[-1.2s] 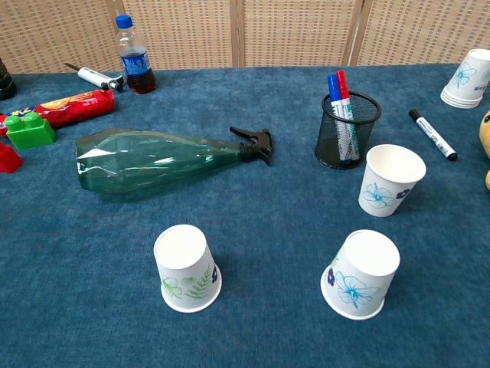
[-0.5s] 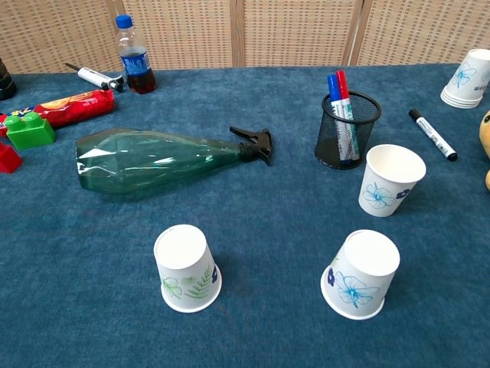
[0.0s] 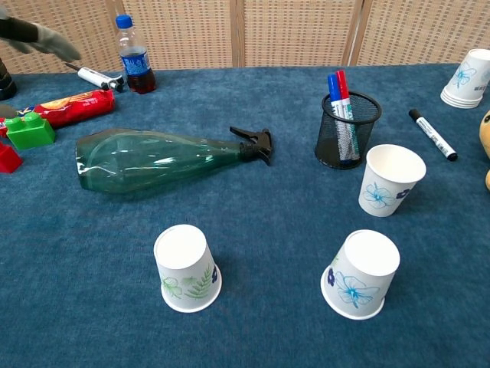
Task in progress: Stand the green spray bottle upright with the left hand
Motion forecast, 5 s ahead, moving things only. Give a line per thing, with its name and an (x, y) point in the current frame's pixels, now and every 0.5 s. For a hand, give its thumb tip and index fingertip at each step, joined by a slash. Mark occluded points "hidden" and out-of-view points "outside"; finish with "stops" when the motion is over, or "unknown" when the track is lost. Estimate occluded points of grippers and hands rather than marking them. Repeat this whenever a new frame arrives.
green spray bottle: (159, 158) (159, 158) (159, 158) (159, 158) (158, 155) (153, 135) (134, 85) (66, 68) (64, 80) (103, 94) (115, 106)
left robot hand: (15, 113)/(78, 58) (109, 141)/(164, 97) (158, 160)/(201, 121) (171, 175)/(207, 137) (182, 175)/(212, 137) (181, 148)/(200, 108) (160, 82)/(162, 31) (78, 50)/(69, 0) (72, 73)/(53, 0) (111, 90)/(91, 19) (121, 108)/(100, 39)

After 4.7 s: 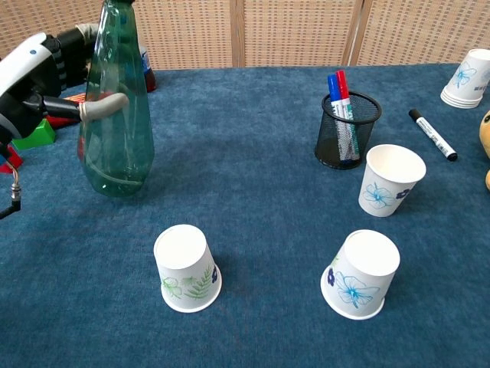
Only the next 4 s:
green spray bottle: (116, 100) (113, 110) (101, 120) (96, 131) (98, 133) stops
left robot hand: (126, 99)/(106, 29) (119, 113)/(96, 46) (100, 125)/(75, 59) (83, 119)/(59, 59) (80, 116)/(60, 60) (64, 102)/(53, 52) (36, 93)/(37, 50) (0, 96)/(14, 53) outside

